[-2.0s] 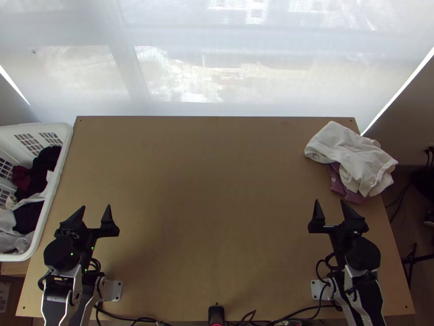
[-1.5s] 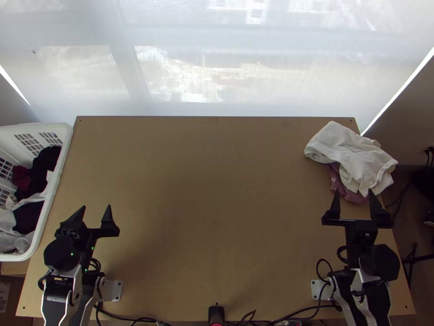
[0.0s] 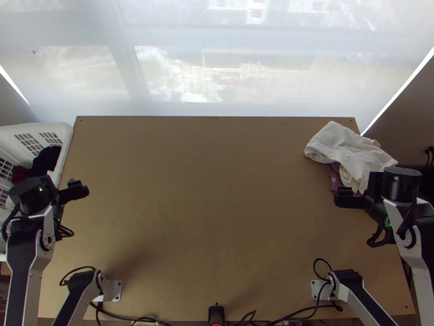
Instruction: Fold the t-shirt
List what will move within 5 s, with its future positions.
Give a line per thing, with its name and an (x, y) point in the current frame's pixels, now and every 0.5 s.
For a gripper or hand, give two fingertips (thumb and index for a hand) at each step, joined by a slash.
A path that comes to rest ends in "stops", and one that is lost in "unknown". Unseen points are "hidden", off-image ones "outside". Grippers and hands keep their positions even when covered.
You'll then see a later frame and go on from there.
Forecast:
grey t-shirt: (12, 230) (12, 230) (12, 230) (12, 229) (13, 228) (14, 223) (16, 203) (37, 178) (134, 136) (183, 187) (192, 218)
robot's left gripper: (48, 187)/(77, 180) (3, 188)/(31, 176) outside/(12, 194) outside/(11, 215) (4, 232)/(9, 229) outside outside outside (135, 104)/(135, 104) (217, 210)/(219, 213) (180, 192)/(197, 213)
robot's right gripper: (339, 187)/(372, 188) (337, 194)/(369, 195) (334, 196)/(365, 196) (333, 198)/(364, 198) (332, 200)/(362, 201) (329, 204)/(359, 204) (326, 210)/(356, 209) (328, 213)/(358, 212) (334, 213)/(365, 210) (343, 214)/(376, 211) (350, 216)/(384, 217)

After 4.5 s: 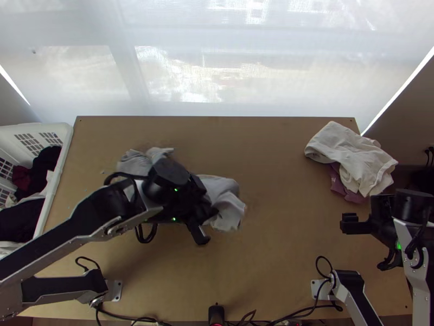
grey t-shirt: (183, 187) (192, 218) (192, 218) (192, 218) (192, 218) (193, 216) (194, 214) (197, 212) (200, 214) (200, 214) (201, 210)
robot's left gripper: (217, 210)/(219, 213) (180, 192)/(197, 213) (137, 171)/(158, 183) (123, 165)/(142, 171) (132, 165)/(132, 165) (143, 152)/(143, 152) (161, 145)/(161, 145) (187, 156)/(187, 156) (187, 167)/(187, 167) (184, 157)/(184, 157) (188, 145)/(188, 145)
robot's right gripper: (343, 214)/(376, 211) (350, 216)/(384, 217) (341, 216)/(373, 213) (329, 216)/(359, 208) (322, 208)/(351, 200) (319, 204)/(347, 195) (302, 187)/(328, 174) (251, 167)/(272, 149) (210, 172)/(226, 151) (219, 191)/(235, 167) (204, 216)/(216, 188)

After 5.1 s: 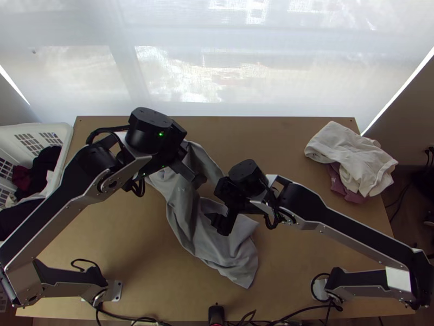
grey t-shirt: (201, 209) (201, 209) (201, 209) (201, 209) (201, 209) (201, 209) (202, 207) (203, 206) (205, 203) (205, 201) (206, 199)
robot's left gripper: (188, 144)/(188, 144) (186, 143)/(186, 143) (183, 145)/(183, 145) (182, 145)/(182, 145) (184, 145)/(184, 145) (181, 144)/(181, 144) (170, 139)/(170, 139) (175, 138)/(194, 156) (196, 185)/(209, 209) (219, 202)/(228, 226) (241, 214)/(249, 239)
robot's right gripper: (202, 217)/(213, 189) (208, 195)/(222, 169) (221, 195)/(235, 170) (215, 200)/(229, 175) (208, 201)/(220, 178) (209, 185)/(209, 184) (227, 151)/(227, 151) (242, 137)/(242, 137) (251, 135)/(251, 135) (254, 131)/(254, 131) (259, 128)/(259, 128)

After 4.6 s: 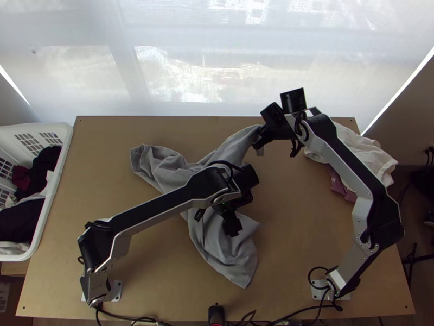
grey t-shirt: (205, 201) (206, 199) (207, 197) (207, 183) (206, 160) (206, 138) (213, 141) (226, 160) (234, 173) (236, 177) (237, 180)
robot's left gripper: (224, 204)/(233, 229) (243, 217)/(250, 241) (240, 224)/(245, 237) (236, 203)/(236, 203) (205, 165)/(205, 165) (146, 112)/(146, 112) (118, 83)/(118, 83) (154, 160)/(155, 161) (136, 185)/(152, 203) (148, 188)/(166, 204) (168, 169)/(188, 183)
robot's right gripper: (255, 130)/(255, 130) (260, 128)/(260, 128) (261, 129)/(261, 129) (266, 127)/(266, 127) (280, 114)/(280, 114) (309, 88)/(309, 88) (335, 66)/(335, 66) (319, 98)/(319, 98) (309, 139)/(309, 139) (306, 152)/(306, 152) (305, 155)/(305, 155)

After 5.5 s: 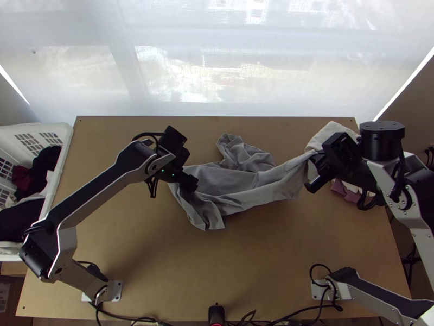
grey t-shirt: (237, 182) (237, 182) (237, 182) (237, 173) (234, 149) (229, 123) (222, 134) (213, 160) (208, 170) (210, 164) (210, 148)
robot's left gripper: (175, 175)/(194, 188) (173, 182)/(192, 194) (179, 189)/(182, 191) (169, 169)/(169, 169) (140, 111)/(140, 111) (79, 54)/(79, 54) (7, 57)/(7, 57) outside (2, 131)/(2, 131) (49, 107)/(49, 107) (12, 95)/(12, 95)
robot's right gripper: (306, 155)/(306, 155) (305, 155)/(305, 155) (306, 156)/(306, 156) (312, 148)/(312, 148) (340, 98)/(340, 98) (395, 43)/(395, 43) outside outside (392, 123)/(392, 123) (359, 80)/(359, 80) (397, 57)/(397, 57)

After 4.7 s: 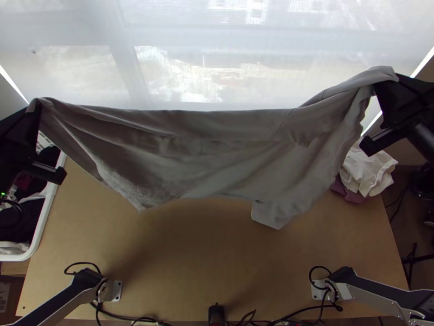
grey t-shirt: (214, 151) (207, 147) (193, 180) (207, 202) (210, 196) (210, 188) stops
human hand: outside outside outside outside outside outside outside (267, 325)/(276, 319) (264, 323)/(270, 311) outside outside
robot's left gripper: (44, 103)/(44, 103) outside outside (65, 145)/(65, 145) (111, 130)/(111, 130) (122, 114)/(122, 114) (131, 114)/(131, 114) (141, 118)/(141, 118) (146, 123)/(146, 123) stops
robot's right gripper: (370, 66)/(370, 66) (417, 51)/(417, 51) (413, 100)/(413, 100) (351, 138)/(351, 138) (309, 125)/(309, 125) (293, 109)/(293, 109) (281, 100)/(281, 100) (273, 106)/(273, 106) (268, 112)/(276, 109) (255, 122)/(274, 112) (246, 145)/(262, 133)

